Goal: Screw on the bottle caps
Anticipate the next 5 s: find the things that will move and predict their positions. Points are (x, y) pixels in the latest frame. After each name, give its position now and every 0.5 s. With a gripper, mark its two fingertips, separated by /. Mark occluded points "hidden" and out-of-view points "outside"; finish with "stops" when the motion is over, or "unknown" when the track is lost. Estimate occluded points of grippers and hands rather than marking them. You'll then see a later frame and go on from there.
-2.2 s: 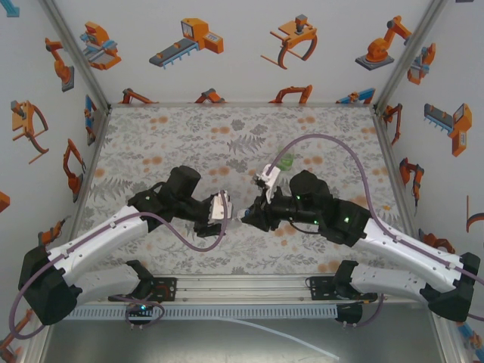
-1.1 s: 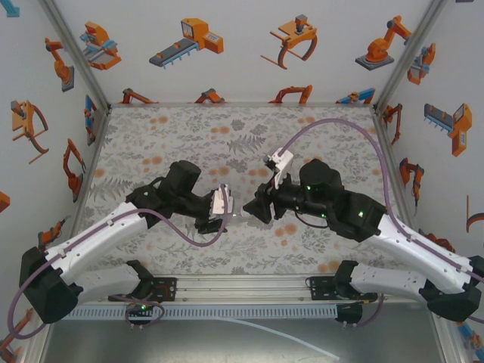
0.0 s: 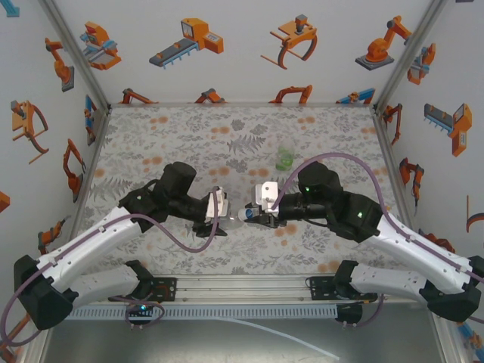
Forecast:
robot's left gripper: (235, 214)/(233, 231) (233, 209)/(233, 225) (234, 206)/(234, 222) (237, 211)/(235, 227) (236, 214)/(234, 231) (235, 213)/(233, 230) (232, 204)/(233, 220) (235, 205)/(235, 222) (235, 214)/(233, 231) (235, 217)/(232, 233) (235, 209)/(235, 226)
robot's right gripper: (240, 218)/(240, 205) (244, 190)/(251, 190) (249, 181)/(260, 184) (245, 209)/(249, 190) (240, 217)/(240, 202) (238, 206)/(241, 196) (249, 184)/(255, 187) (241, 181)/(252, 176) (238, 212)/(239, 196) (236, 213)/(237, 202) (241, 193)/(247, 189)

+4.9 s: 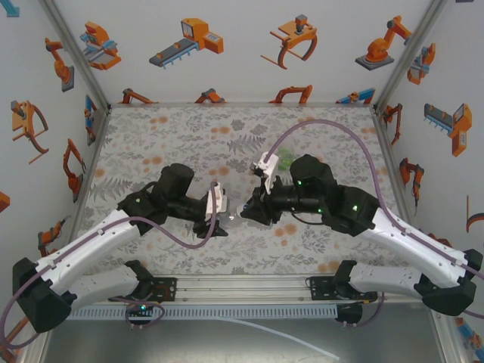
clear unlabeled bottle: (227, 219) (226, 211) (235, 199) (255, 174) (259, 157) stops
white and blue cap: (244, 210) (244, 203) (248, 189) (260, 162) (261, 144) stops
robot's left gripper: (235, 213)/(233, 229) (234, 205)/(235, 221) (227, 190)/(233, 219) (203, 172)/(219, 195) (189, 167)/(210, 184) (188, 167)/(210, 183) (189, 168)/(211, 184) (190, 168)/(211, 184) (192, 170)/(212, 187) (206, 188)/(215, 211) (211, 197)/(215, 220)
robot's right gripper: (238, 201)/(242, 193) (248, 187)/(255, 190) (251, 179)/(258, 182) (262, 146)/(270, 146) (258, 125)/(267, 124) (258, 129)/(266, 128) (257, 130)/(266, 129) (258, 128)/(268, 127) (256, 134)/(266, 131) (262, 152)/(272, 148) (273, 164)/(284, 160)

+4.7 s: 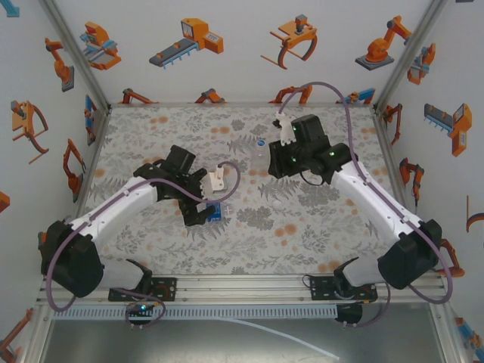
blue-labeled bottle: (212, 213) (212, 213) (212, 211) (213, 209) (216, 197) (228, 171) (226, 165) (225, 162) stops
robot's left gripper: (209, 192)/(214, 216) (211, 202)/(215, 222) (209, 204)/(213, 221) (209, 204)/(213, 216) (211, 193)/(216, 205) (226, 169)/(229, 183) (231, 165)/(229, 180) (230, 161)/(228, 180) (232, 163)/(231, 186) stops
robot's right gripper: (267, 158)/(277, 155) (275, 168)/(286, 165) (276, 173)/(286, 169) (276, 173)/(286, 170) (275, 177)/(285, 174) (250, 166)/(260, 156) (218, 151)/(223, 137) (215, 150)/(220, 135) (215, 148)/(221, 133) (216, 147)/(223, 133) (216, 148)/(225, 132)

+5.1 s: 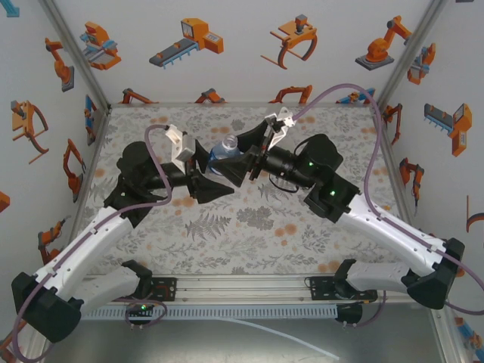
blue-labeled bottle: (222, 158) (209, 146) (206, 157) (210, 160) (213, 162) (214, 163) (215, 164) (217, 166) stops
white and blue cap: (277, 204) (277, 204) (277, 204) (277, 204) (276, 204) (274, 206) (270, 212) (265, 218) (262, 222) stops
robot's left gripper: (228, 161)/(230, 178) (209, 148)/(216, 162) (204, 160)/(212, 172) (207, 161)/(216, 173) (208, 165)/(217, 177) (209, 165)/(217, 178) (209, 166)/(218, 179) (212, 168)/(220, 181) stops
robot's right gripper: (218, 147)/(228, 130) (253, 133)/(272, 125) (272, 177)/(289, 174) (274, 190)/(288, 190) (269, 189)/(281, 189) (269, 192)/(278, 192) (263, 196)/(268, 197) (258, 205)/(262, 207) (269, 206)/(277, 210) (259, 200)/(270, 200) (255, 211)/(266, 210)

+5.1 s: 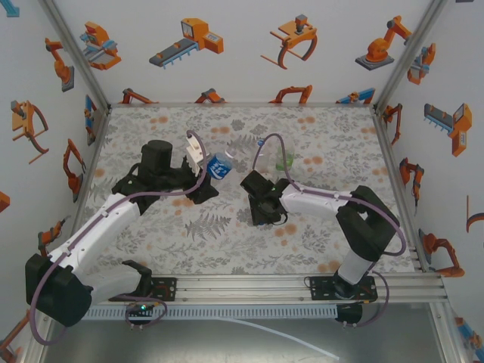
blue-labeled bottle: (219, 167) (219, 167) (219, 167) (221, 181) (222, 196) (219, 212) (219, 212) (220, 214) (220, 214) (219, 208) (218, 205)
white and blue cap: (262, 222) (262, 222) (261, 222) (259, 201) (253, 194) (242, 206) (239, 209) (238, 208) (238, 208) (238, 202) (236, 200)
robot's left gripper: (213, 170)/(221, 182) (213, 170)/(221, 182) (213, 170)/(221, 183) (218, 176)/(224, 192) (218, 197)/(219, 217) (216, 204)/(215, 225) (216, 204)/(215, 224) (220, 208)/(219, 228) (222, 214)/(220, 233) (218, 206)/(218, 224) (214, 198)/(217, 217)
robot's right gripper: (255, 212)/(265, 211) (254, 211)/(263, 210) (255, 210)/(263, 209) (252, 188)/(259, 185) (251, 187)/(254, 176) (240, 206)/(240, 194) (236, 209)/(236, 197) (234, 211)/(232, 198) (236, 216)/(234, 204) (234, 197)/(238, 188) (241, 181)/(248, 184)

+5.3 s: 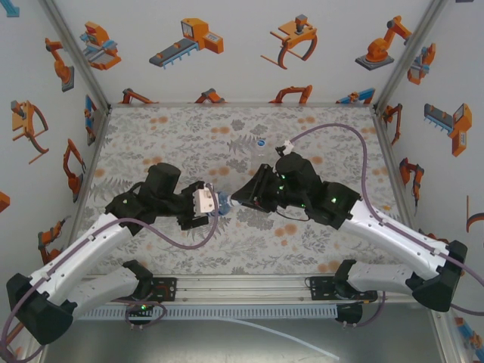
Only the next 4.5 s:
blue-labeled bottle: (217, 204) (224, 204) (225, 205) (226, 206) (227, 207) stops
white and blue cap: (234, 200) (243, 200) (244, 201) (245, 202) (246, 204) (246, 206) (245, 206) (240, 205) (242, 205) (244, 206)
robot's left gripper: (213, 198)/(215, 217) (220, 197)/(221, 216) (222, 198)/(222, 217) (224, 198)/(224, 217) (225, 200)/(225, 219) (226, 202)/(225, 221) (226, 202)/(225, 222) (222, 204)/(222, 222) (221, 204)/(221, 222) (225, 205)/(225, 224)
robot's right gripper: (240, 184)/(246, 188) (242, 181)/(250, 187) (242, 179)/(253, 186) (238, 168)/(253, 163) (246, 212)/(248, 191) (242, 211)/(243, 192) (240, 209)/(240, 198) (238, 190)/(244, 188) (244, 186)/(251, 190) (239, 169)/(250, 167)

